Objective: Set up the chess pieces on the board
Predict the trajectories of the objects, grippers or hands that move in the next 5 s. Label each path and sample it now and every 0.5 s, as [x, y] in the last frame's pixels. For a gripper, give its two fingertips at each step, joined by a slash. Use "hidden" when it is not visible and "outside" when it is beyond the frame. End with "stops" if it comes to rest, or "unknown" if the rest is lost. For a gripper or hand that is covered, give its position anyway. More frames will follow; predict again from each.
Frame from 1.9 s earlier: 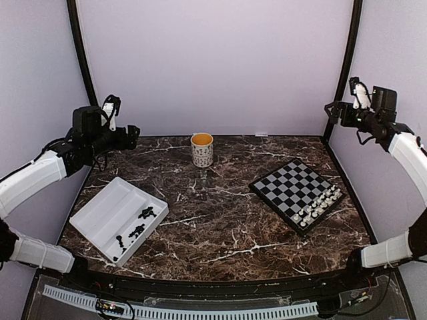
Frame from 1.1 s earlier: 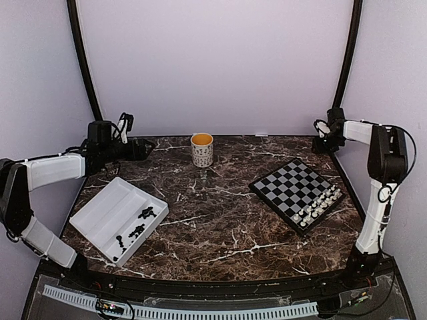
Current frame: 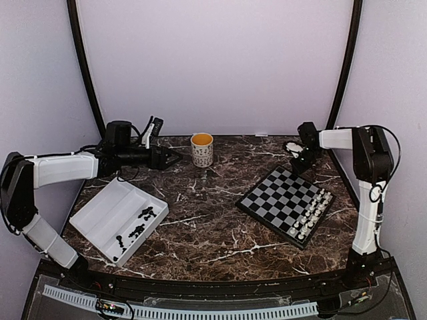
chessboard with white pieces: [286, 204] [280, 216] [276, 224] [276, 224] [276, 224] [273, 223] [278, 225] stops
robot's left gripper: [171, 154]/[182, 157] [178, 160]/[188, 164] [196, 183]/[207, 193] [207, 222]/[210, 227] [210, 229]/[213, 235] [217, 229]/[220, 235] [233, 234]/[236, 240] [233, 232]/[237, 238] [219, 225]/[224, 235] [149, 216]/[166, 227] [132, 233]/[144, 238]
robot's right gripper: [293, 173]/[296, 172] [270, 183]/[272, 181] [300, 165]/[303, 162] [330, 211]/[330, 210] [328, 217]/[328, 217] [318, 205]/[319, 205] [313, 198]/[313, 198] [311, 196]/[311, 196] [308, 191]/[308, 191] [312, 183]/[314, 182] [311, 184]/[314, 183]

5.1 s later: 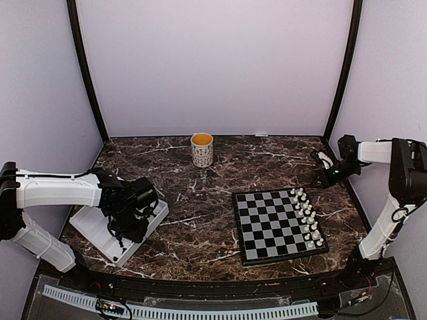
white plastic tray: [119, 220] [118, 222] [137, 219] [166, 218] [172, 217] stops
black chess piece: hidden hidden hidden hidden [201, 203] [199, 203] [198, 203] [198, 203] hidden hidden [198, 183]
robot's left gripper: [132, 237]/[141, 240] [141, 240]/[142, 241] [171, 231]/[172, 231] [207, 225]/[208, 225] [205, 206]/[215, 206] [190, 182]/[197, 184] [196, 191]/[205, 194] [196, 200]/[202, 203] [197, 202]/[201, 204] [195, 201]/[197, 202] [200, 187]/[201, 188]
robot's right gripper: [311, 185]/[314, 185] [311, 186]/[313, 185] [311, 187]/[313, 186] [311, 187]/[313, 186] [314, 178]/[317, 177] [283, 171]/[285, 168] [283, 184]/[284, 181] [282, 185]/[284, 181] [282, 185]/[284, 181] [282, 185]/[284, 182] [270, 151]/[272, 148]

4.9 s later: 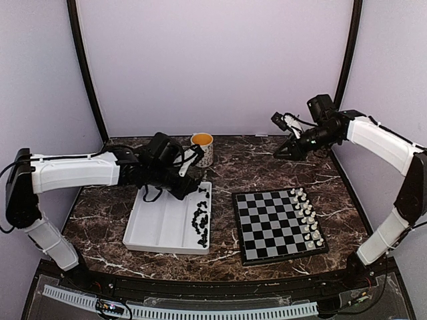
black chess piece: [198, 183] hidden hidden hidden hidden [233, 188] [247, 228] [250, 244] stops
robot's left gripper: [195, 188]/[197, 189] [209, 187]/[210, 189] [211, 185]/[212, 187] [212, 186]/[214, 188] [213, 188]/[214, 191] [195, 168]/[197, 170] [180, 142]/[182, 143] [176, 140]/[178, 141] [177, 141]/[179, 142] stops
robot's right gripper: [274, 156]/[276, 153] [242, 171]/[243, 170] [229, 183]/[230, 184] [222, 180]/[224, 182] [222, 180]/[222, 180] [240, 179]/[241, 179] [251, 242]/[250, 240] [250, 240]/[249, 238] [249, 244]/[249, 242] [250, 245]/[249, 242] [251, 247]/[250, 242]

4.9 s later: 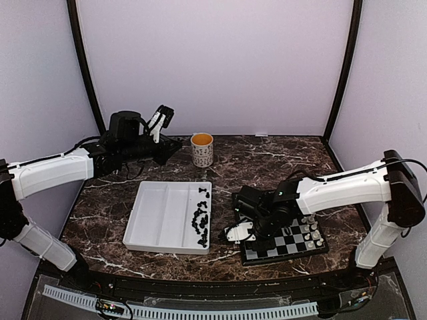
black chess pawn: [180, 140] [182, 142] [187, 148] [223, 182] [226, 201] hidden hidden [243, 187] [255, 170] stops
robot's left gripper: [179, 144]/[181, 144] [179, 144]/[181, 145] [185, 149]/[186, 150] [223, 189]/[223, 190] [225, 205]/[225, 205] [226, 209]/[226, 209] [227, 209]/[227, 208] [218, 196]/[220, 198] [222, 156]/[227, 162] [244, 159]/[248, 166] [251, 162]/[255, 168]
robot's right gripper: [251, 247]/[250, 242] [251, 248]/[250, 241] [248, 230]/[248, 220] [247, 176]/[247, 165] [237, 206]/[233, 191] [234, 216]/[229, 201] [230, 211]/[228, 204] [247, 191]/[248, 186] [255, 179]/[254, 177] stops

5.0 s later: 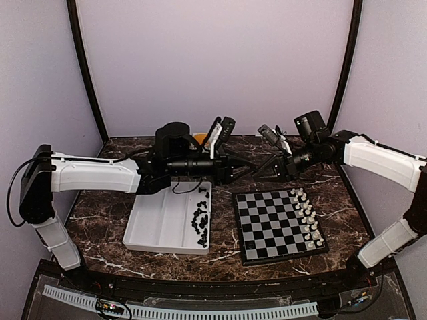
black chess pawn: [254, 169] [255, 171] hidden hidden hidden hidden [248, 233] stops
robot's left gripper: [250, 161]/[254, 167] [254, 168]/[255, 170] [255, 168]/[256, 169] [247, 190]/[248, 191] [245, 228]/[246, 231] [244, 228]/[245, 231] [248, 228]/[249, 231] [250, 231]/[251, 234] [248, 231]/[250, 238] [235, 216]/[238, 227] [199, 204]/[203, 208]
robot's right gripper: [254, 178]/[253, 176] [254, 178]/[253, 177] [257, 185]/[255, 179] [283, 211]/[286, 199] [290, 202]/[295, 190] stops

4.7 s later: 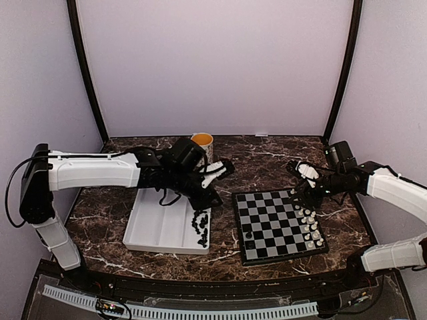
black chess pawn: [203, 220] [203, 220] [203, 220] [202, 218] hidden hidden hidden [248, 197] stops
robot's left gripper: [216, 196]/[221, 204] [198, 214]/[202, 218] [202, 218]/[204, 219] [201, 213]/[203, 214] [240, 187]/[241, 188] [255, 199]/[256, 200] [246, 193]/[248, 194] [249, 195]/[250, 196] [247, 195]/[251, 198] [243, 192]/[252, 198] [207, 182]/[213, 187]

